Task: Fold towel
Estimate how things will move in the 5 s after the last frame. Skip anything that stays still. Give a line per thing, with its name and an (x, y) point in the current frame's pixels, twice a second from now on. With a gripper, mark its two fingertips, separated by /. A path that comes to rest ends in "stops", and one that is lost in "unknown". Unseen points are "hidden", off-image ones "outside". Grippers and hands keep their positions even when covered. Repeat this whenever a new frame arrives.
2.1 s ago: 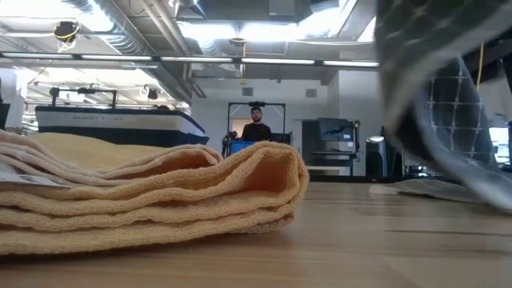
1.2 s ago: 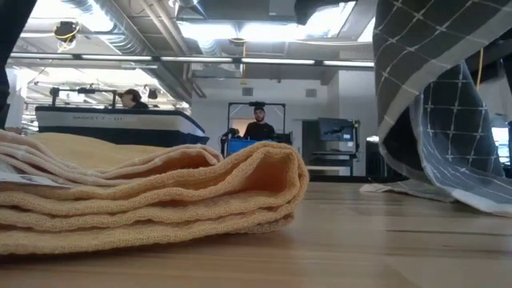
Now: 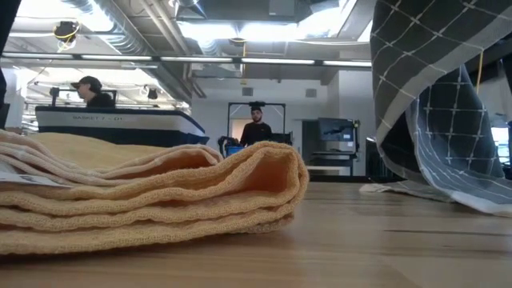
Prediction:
gray checkered towel: (446, 96) (446, 96) (447, 96) (447, 96) (416, 88) (318, 94) (327, 98) (355, 100) (364, 100) (365, 101) (336, 99)

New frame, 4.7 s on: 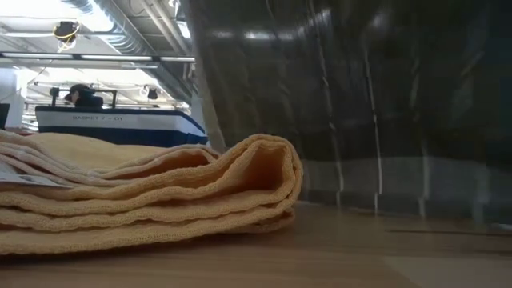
gray checkered towel: (360, 102) (320, 96) (356, 113) (361, 126) (349, 140) (352, 160) (350, 168) (348, 172) (349, 176) (351, 180) (352, 184)
robot's left gripper: outside outside outside outside (239, 22)/(239, 22) (240, 75)/(240, 75) (240, 82)/(241, 82) (246, 94)/(247, 94) (242, 105)/(246, 105) (207, 87)/(209, 82) (147, 151)/(143, 144)
robot's right gripper: outside outside outside outside outside (410, 77)/(410, 77) (382, 97)/(382, 97) (369, 97)/(369, 96) (373, 128)/(377, 125) (362, 92)/(366, 95) (364, 52)/(360, 62)

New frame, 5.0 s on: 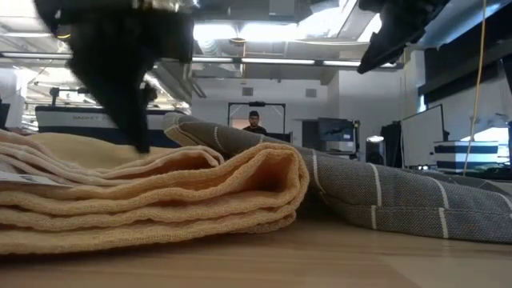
gray checkered towel: (352, 184) (341, 194) (336, 198) (343, 196) (343, 196) (336, 198) (336, 198) (380, 176) (368, 187) stops
stack of folded yellow towels: (140, 194) (83, 184) (61, 179) stops
robot's left gripper: (147, 151)/(143, 144) (31, 191)/(7, 193) (133, 54)/(124, 25) (179, 156)/(160, 143) (255, 158)/(262, 163) (250, 68)/(247, 40) (185, 223)/(173, 218) (286, 155)/(296, 158) (279, 134)/(287, 132) (311, 143)/(316, 153) (312, 156)/(313, 166)
robot's right gripper: (364, 52)/(360, 62) (422, 56)/(407, 73) (463, 33)/(438, 55) (428, 34)/(404, 54) (420, 98)/(398, 105) (432, 103)/(406, 110) (429, 98)/(404, 106) (432, 101)/(406, 108) (440, 103)/(411, 110) (430, 101)/(405, 108) (432, 101)/(407, 109)

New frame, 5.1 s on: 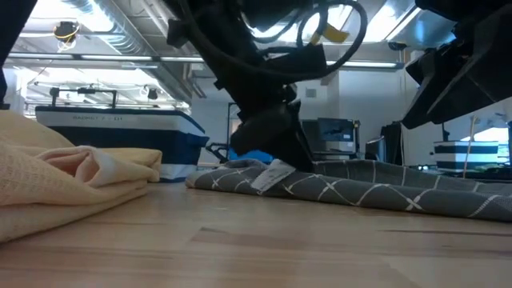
gray checkered towel: (368, 187) (372, 181) (364, 158) (330, 120) (318, 122) (306, 124) (303, 125) (300, 127) (300, 129) (293, 117) (286, 111)
robot's left gripper: (310, 157)/(310, 168) (296, 158)/(297, 168) (289, 97)/(289, 97) (172, 43)/(171, 43) outside (108, 7)/(106, 4) (107, 7)/(105, 4) (104, 13)/(102, 9) (99, 36)/(97, 33) (92, 7)/(89, 3) outside
robot's right gripper: (432, 101)/(407, 109) (432, 101)/(407, 109) outside/(464, 89) outside outside outside outside outside outside outside outside

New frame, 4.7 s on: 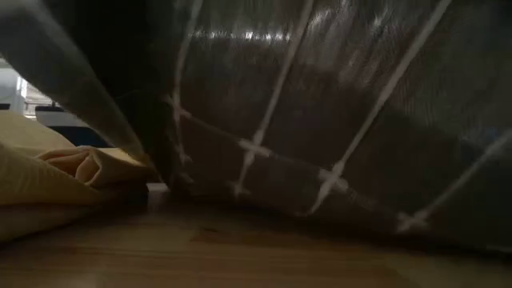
gray checkered towel: (288, 108) (285, 113) (282, 117) (286, 127) (302, 146) (317, 164) (322, 168) (325, 169) (327, 169) (328, 178) (327, 186)
robot's left gripper: outside outside outside (197, 50)/(197, 50) (209, 113)/(209, 114) (201, 138)/(201, 138) (213, 104)/(213, 105) (221, 131)/(221, 131) (216, 135)/(216, 135) (216, 145)/(217, 145) (208, 141)/(214, 146)
robot's right gripper: outside outside outside outside (478, 117)/(478, 117) (488, 130)/(488, 130) (445, 93)/(445, 92) (439, 121)/(439, 121) (425, 132)/(425, 131) (421, 144)/(426, 142) (408, 148)/(422, 140)

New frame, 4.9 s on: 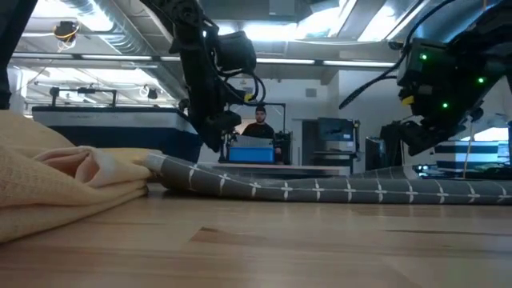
robot's left gripper: (213, 145)/(218, 149) (243, 132)/(249, 130) (207, 195)/(206, 195) (220, 145)/(219, 141) (237, 156)/(240, 157) (238, 149)/(242, 150) (224, 154)/(228, 155) (207, 174)/(207, 175) (205, 175)/(204, 176) stops
robot's right gripper: (412, 147)/(427, 140) (393, 158)/(397, 159) (454, 180)/(435, 186) (484, 131)/(448, 144) (401, 132)/(397, 125) (395, 148)/(400, 148) (403, 169)/(404, 171) (400, 170)/(402, 171) (400, 170)/(402, 171) (404, 167)/(405, 168) (406, 163)/(406, 164)

